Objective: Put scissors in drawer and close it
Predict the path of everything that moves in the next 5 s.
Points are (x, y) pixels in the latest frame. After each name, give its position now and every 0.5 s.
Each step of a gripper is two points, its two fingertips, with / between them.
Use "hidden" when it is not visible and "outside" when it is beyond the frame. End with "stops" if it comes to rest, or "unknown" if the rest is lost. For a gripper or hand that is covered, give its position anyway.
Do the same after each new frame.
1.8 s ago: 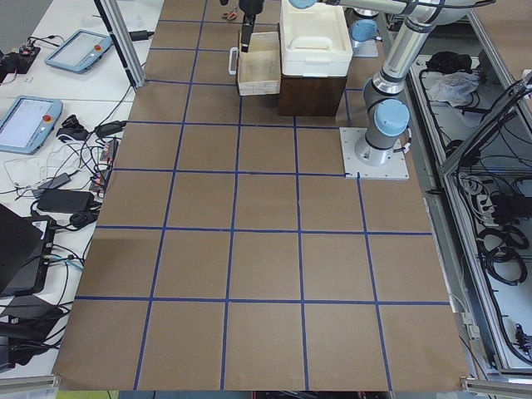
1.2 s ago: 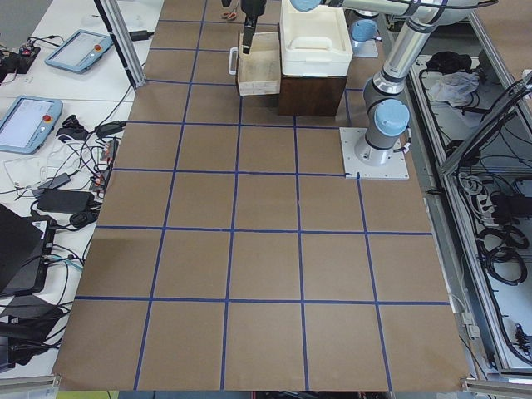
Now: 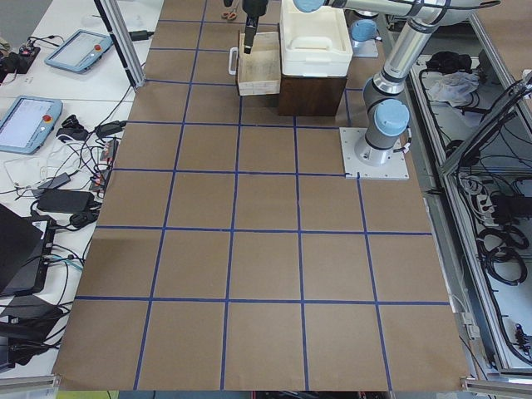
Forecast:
robot's right gripper: outside outside outside outside outside outside (238, 1)/outside (238, 6)/(226, 3) (239, 8)/(226, 5) stops

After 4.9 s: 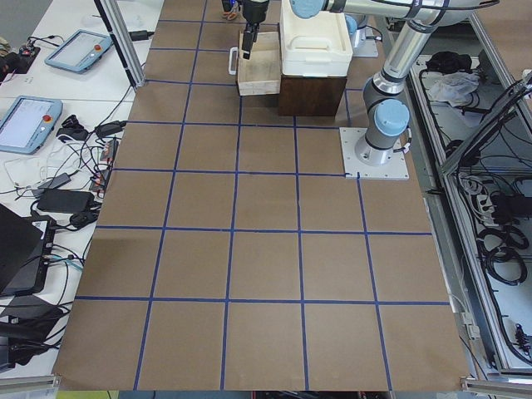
orange-handled scissors: (232, 13) hidden hidden hidden hidden (233, 20) (242, 35) (251, 48) (260, 57) (259, 61) (259, 64)
robot's left gripper: (247, 59)/(252, 43) (246, 59)/(253, 43) (245, 59)/(252, 43) (247, 59)/(251, 42) (247, 59)/(251, 43) (248, 63)/(251, 46) (251, 67)/(254, 50) (257, 68)/(259, 51) (265, 70)/(267, 53) stops
robot's right gripper: (241, 10)/(229, 8) (238, 11)/(233, 10) (236, 5)/(231, 4) outside outside (235, 13)/(229, 13) (246, 34)/(240, 34) (257, 45)/(251, 45) (265, 53)/(259, 54) (266, 55)/(259, 56) (259, 42)/(239, 39)

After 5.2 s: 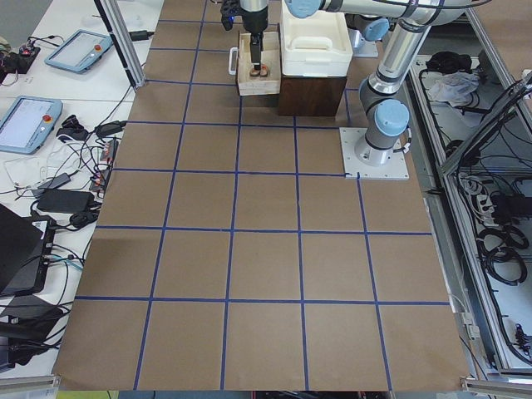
robot's left gripper: (257, 70)/(259, 53) (243, 64)/(247, 47) (223, 64)/(229, 48) (210, 64)/(218, 50) (209, 69)/(217, 54) (212, 70)/(219, 56) (214, 78)/(220, 64) (219, 81)/(225, 67) (226, 80)/(231, 65) stops
robot's right gripper: (249, 30)/(230, 23) (235, 9)/outside (230, 2)/outside outside outside outside outside stops

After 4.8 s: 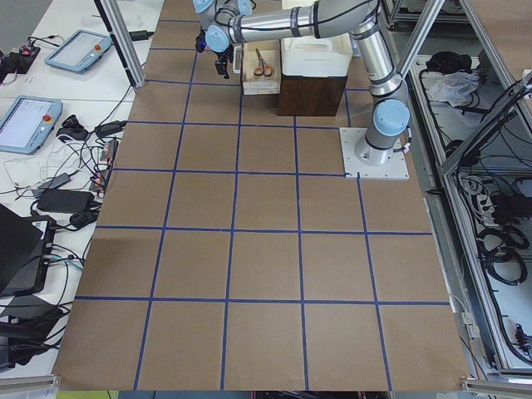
orange-handled scissors: (263, 65) (264, 65) (265, 65) (267, 65) (269, 64) (271, 64) (275, 64) (278, 64) hidden hidden hidden
wooden drawer with white handle: (262, 62) (263, 62) (265, 62) (266, 62) (268, 62) (271, 62) (275, 62) (280, 62) (285, 62) (291, 62) (293, 62)
robot's left gripper: (228, 78)/(233, 64) (229, 77)/(234, 62) (230, 76)/(235, 61) (231, 74)/(236, 60) (233, 74)/(238, 59) (236, 73)/(241, 59) (241, 74)/(246, 60) (245, 75)/(250, 60) (251, 76)/(255, 61) (257, 76)/(260, 61) (261, 75)/(264, 60)

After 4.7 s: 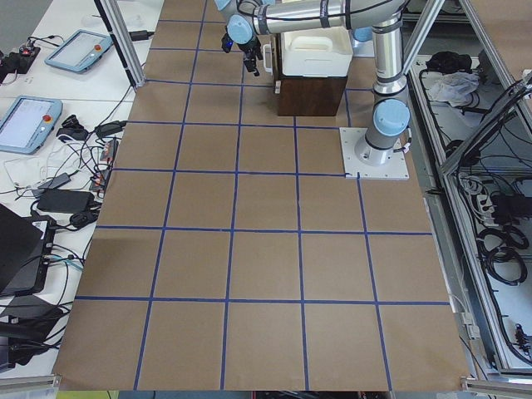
robot's left gripper: (258, 75)/(262, 61) (262, 75)/(265, 60) (265, 75)/(268, 61) (268, 75)/(270, 60) (271, 74)/(273, 59) (273, 73)/(276, 58) (275, 74)/(277, 59) (273, 70)/(275, 55) (264, 63)/(268, 49) (255, 61)/(256, 46) (242, 59)/(241, 44)

